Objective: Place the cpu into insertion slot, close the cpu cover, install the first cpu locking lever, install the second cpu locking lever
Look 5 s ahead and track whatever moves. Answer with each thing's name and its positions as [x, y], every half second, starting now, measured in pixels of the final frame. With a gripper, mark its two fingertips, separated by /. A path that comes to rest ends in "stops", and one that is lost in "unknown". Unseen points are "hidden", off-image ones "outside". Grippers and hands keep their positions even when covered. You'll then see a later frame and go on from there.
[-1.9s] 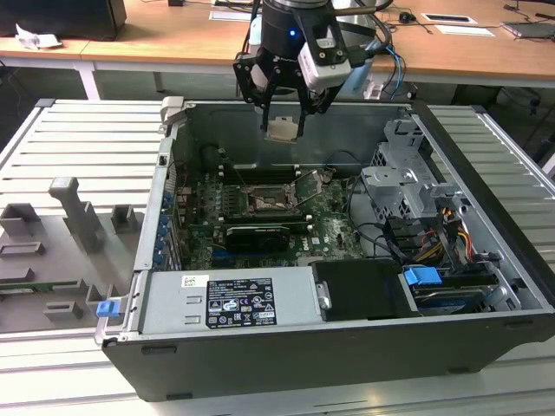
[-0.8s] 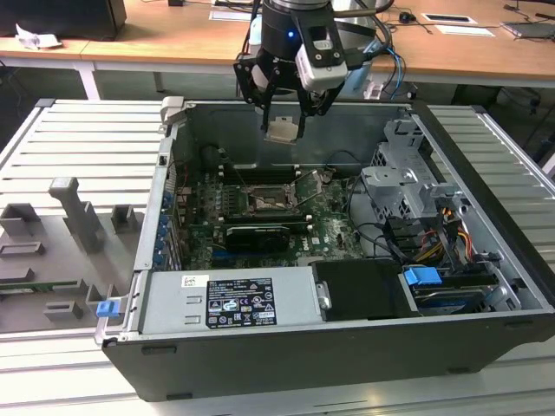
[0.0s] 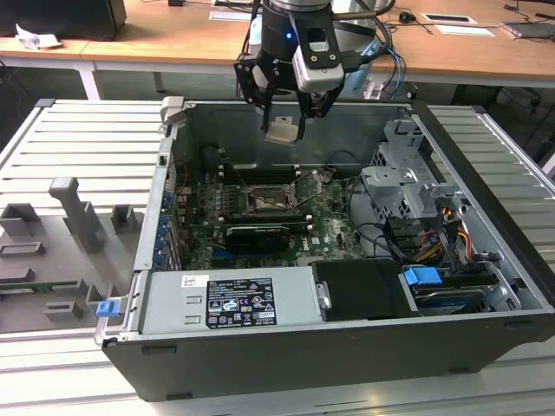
silver square CPU: [283, 133] [283, 133] [283, 134] [283, 135] [283, 136] [283, 136] [283, 138] [283, 140] [283, 142] stops
gripper: [298, 139]/[269, 134] [298, 141]/[270, 134] [299, 142]/[271, 134] [299, 143]/[271, 134] [299, 143]/[272, 134] [299, 144]/[272, 135] [299, 147]/[274, 135] [299, 148]/[274, 136] [299, 151]/[275, 139] stops

